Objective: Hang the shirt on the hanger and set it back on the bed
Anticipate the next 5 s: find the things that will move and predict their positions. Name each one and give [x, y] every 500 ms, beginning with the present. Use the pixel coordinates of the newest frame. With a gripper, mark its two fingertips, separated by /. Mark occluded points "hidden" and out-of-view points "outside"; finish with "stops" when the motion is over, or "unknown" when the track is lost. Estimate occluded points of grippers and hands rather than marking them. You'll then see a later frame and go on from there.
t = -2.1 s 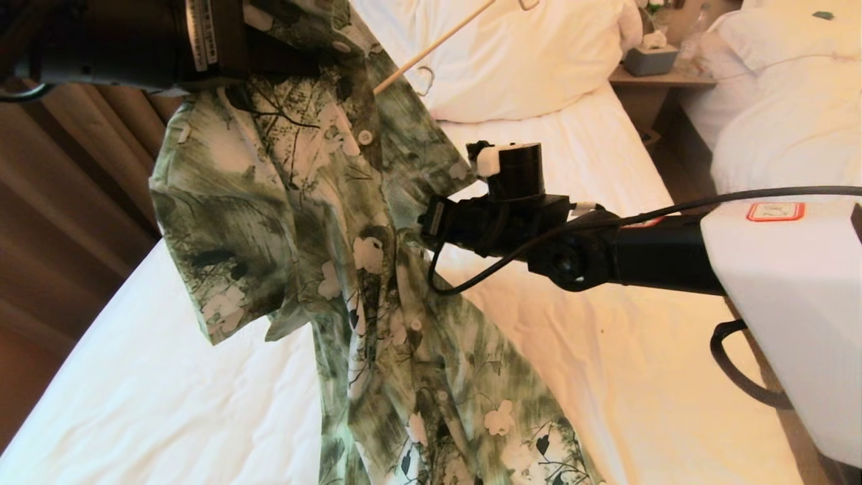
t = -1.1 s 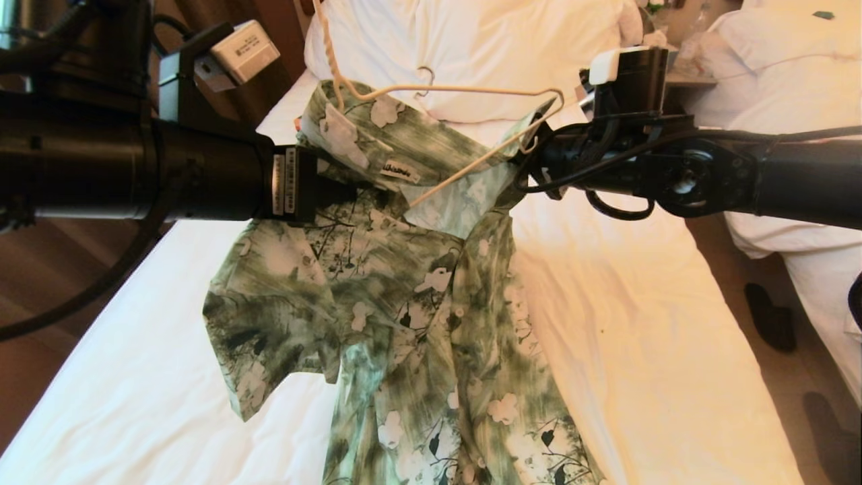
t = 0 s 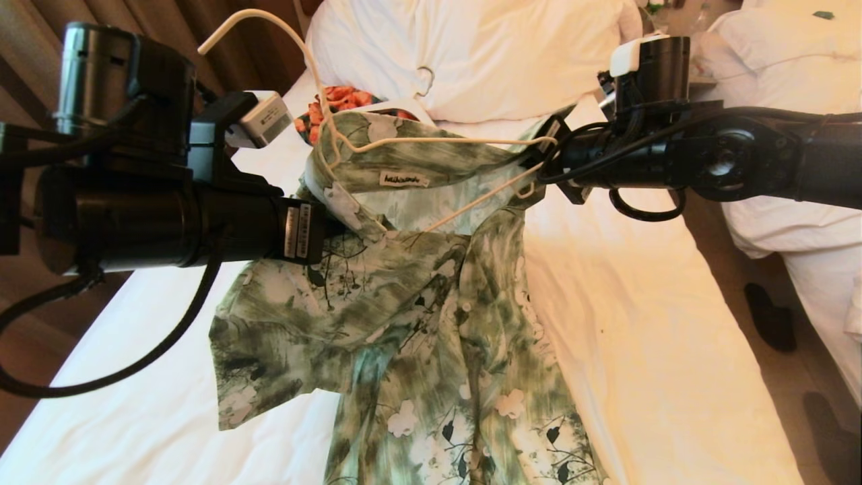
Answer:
thin beige hanger: [377, 162] [356, 168] [347, 164] [351, 161] [355, 157] [359, 156] [377, 186] [378, 184] [385, 189] [363, 208] [381, 226]
robot's left gripper: [329, 228]/[338, 230] [301, 222]/[311, 224] [294, 223]/[304, 225] [295, 228]/[305, 230] [298, 236]/[308, 239] [316, 217]/[326, 220] [333, 252]/[343, 256] [338, 251]/[348, 256] [346, 258]/[356, 263] [324, 282]/[334, 288] [340, 297]/[350, 304]
robot's right gripper: [518, 164]/[519, 165] [516, 173]/[517, 174] [516, 179]/[517, 180] [513, 185]/[514, 186] [517, 179]/[518, 180] [521, 167]/[522, 168] [523, 155]/[523, 156] [525, 158]/[526, 159] [530, 155]/[531, 156] [541, 145]/[542, 146] [544, 146]/[546, 146]

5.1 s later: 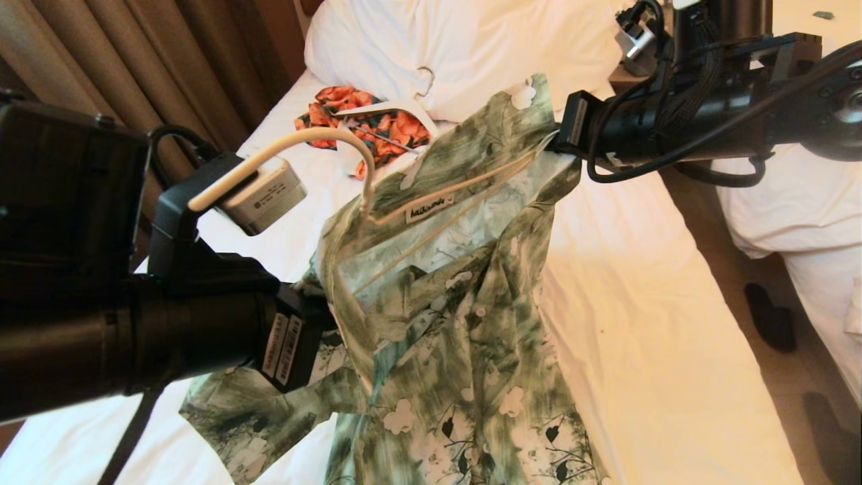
green floral shirt: [420, 315] [434, 313] [448, 312] [460, 309] [455, 293] [451, 287] [452, 282] [444, 296] [441, 295] [445, 293] [449, 298]
thin beige hanger: [384, 229] [405, 219] [427, 209] [446, 199] [426, 194] [413, 178] [423, 171] [417, 200] [412, 199] [425, 198] [442, 210]
robot's left gripper: [343, 300]/[353, 306] [368, 316]/[378, 323] [381, 281]/[392, 286] [396, 253]/[407, 258] [364, 255]/[374, 260] [356, 238]/[367, 242] [365, 228]/[376, 232] [349, 253]/[359, 258] [339, 249]/[350, 254] [359, 241]/[370, 246] [376, 263]/[386, 268]
robot's right gripper: [545, 146]/[546, 147] [542, 152]/[543, 153] [534, 147]/[535, 148] [531, 148]/[533, 148] [585, 124]/[587, 124] [579, 133]/[580, 134] [578, 144]/[579, 144] [586, 164]/[588, 164] [582, 171]/[584, 171] [563, 176]/[565, 177] [567, 162]/[568, 162]

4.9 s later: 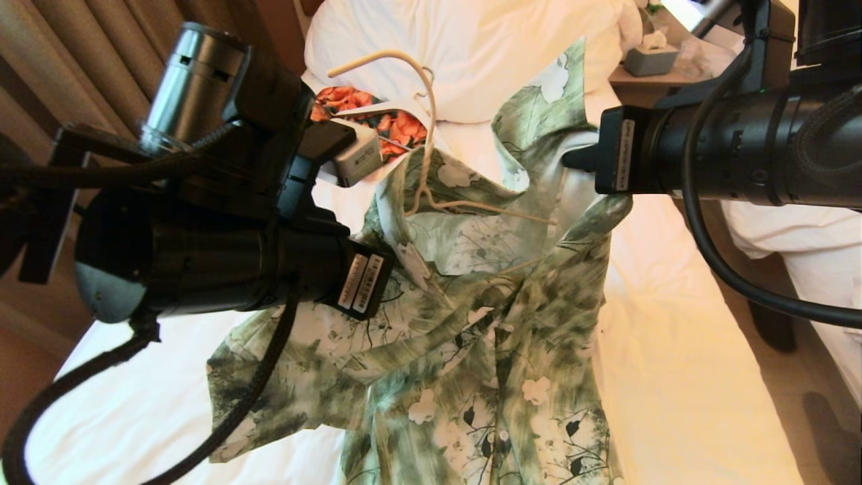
green floral shirt: [447, 299] [461, 291] [471, 286] [497, 291] [522, 278] [547, 265] [560, 255] [561, 248] [566, 249] [566, 260] [567, 269]
thin beige hanger: [439, 213] [462, 190] [482, 175] [516, 152] [545, 126] [573, 99] [581, 75] [573, 57] [573, 63] [588, 88] [603, 110]
robot's left gripper: [370, 262]/[381, 267] [392, 238]/[403, 243] [417, 232]/[428, 236] [460, 219]/[472, 222] [499, 198]/[511, 199] [526, 178]/[539, 179] [531, 169]/[544, 170] [523, 162]/[537, 162] [521, 166]/[534, 166] [535, 183]/[548, 184] [537, 201]/[550, 203]
robot's right gripper: [568, 162]/[569, 162] [568, 167]/[570, 167] [558, 155]/[560, 155] [557, 185]/[559, 184] [570, 193]/[572, 193] [574, 212]/[576, 212] [571, 218]/[596, 213] [576, 239]/[637, 226] [689, 138]/[734, 144] outside [611, 1]/[661, 21]

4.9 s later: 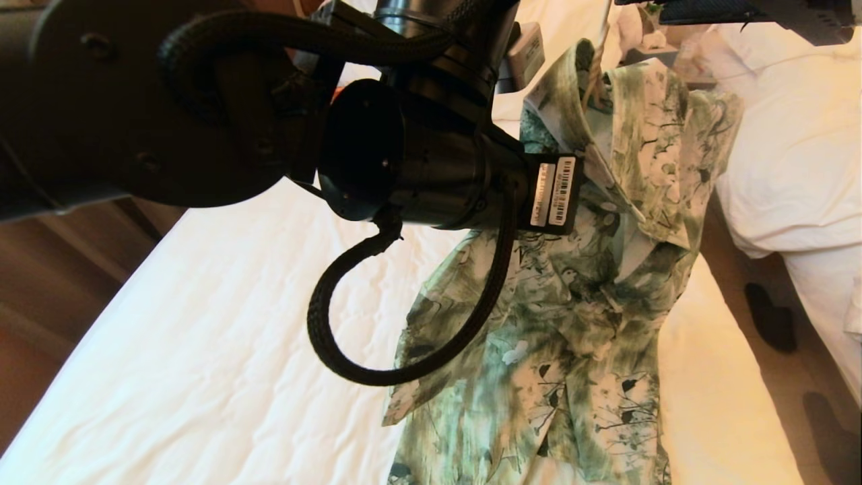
green floral shirt: [566, 269] [573, 269] [579, 267] [576, 269] [574, 269] [573, 267] [573, 258] [589, 256] [599, 254] [620, 240] [644, 221]
thin beige hanger: [601, 110] [615, 109] [622, 105] [626, 107] [630, 106] [638, 105] [655, 98] [680, 93] [696, 83] [731, 45] [775, 7]
robot's left gripper: [536, 201]/[550, 203] [544, 199]/[558, 201] [550, 198]/[565, 200] [550, 197]/[564, 199] [528, 192]/[585, 199] [497, 186]/[588, 195] [477, 196]/[578, 209] [438, 204]/[544, 221] [334, 226]/[388, 230] [158, 283]/[159, 283] outside
robot's right gripper: outside/[660, 17] outside/[642, 23] outside/[603, 12] [578, 4]/[585, 6] outside outside outside outside outside outside outside

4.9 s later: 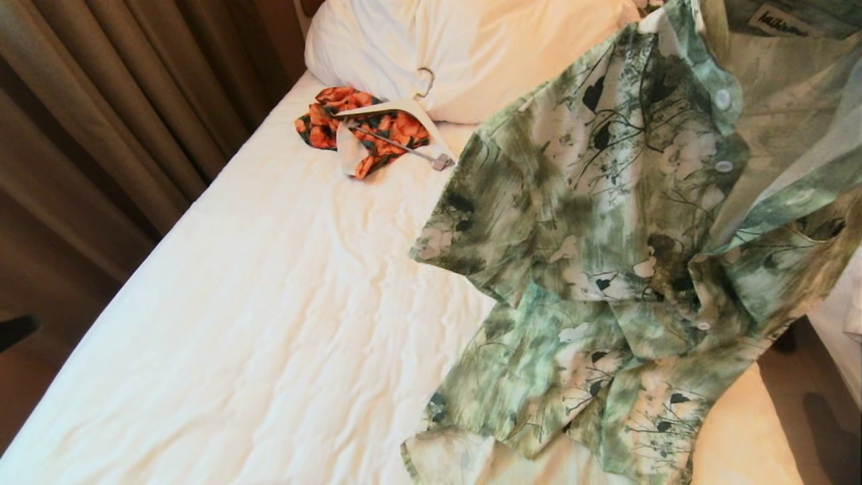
green floral shirt: [644, 224] [646, 216] [648, 207] [648, 202] [647, 202] [651, 203] [654, 206] [656, 205] [646, 212] [635, 224] [634, 237]
thin beige hanger: [774, 7] [777, 8] [779, 10] [781, 10] [781, 11] [786, 12] [789, 16] [791, 15] [782, 21] [777, 30] [779, 42]
robot's left gripper: [31, 326]/[32, 325] outside outside outside outside outside outside outside outside outside [114, 428]/[115, 428]

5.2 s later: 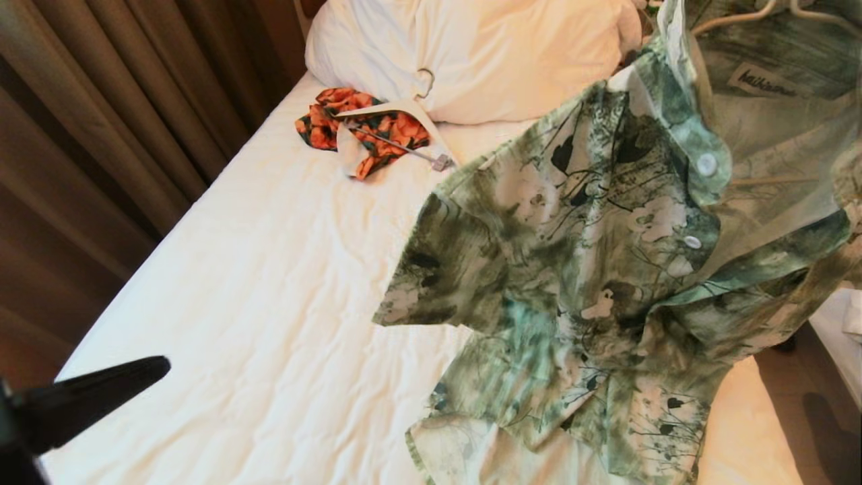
green floral shirt: [636, 243] [644, 248] [639, 251] [636, 256] [637, 257] [634, 257] [634, 256] [635, 255] [636, 253] [629, 250] [620, 236]
thin beige hanger: [781, 47] [763, 65] [736, 76] [722, 84] [722, 86] [716, 85] [713, 82] [711, 80] [713, 77] [720, 74] [734, 51]
robot's left gripper: [170, 364]/[172, 365] [328, 261]/[329, 262] [402, 232]/[403, 232] [419, 231]/[420, 231] [406, 228]/[431, 241] [414, 226]/[448, 248] [458, 234]/[498, 264] [499, 231]/[546, 264] [517, 241]/[526, 247] [491, 249]/[492, 249] [446, 249]/[447, 250]

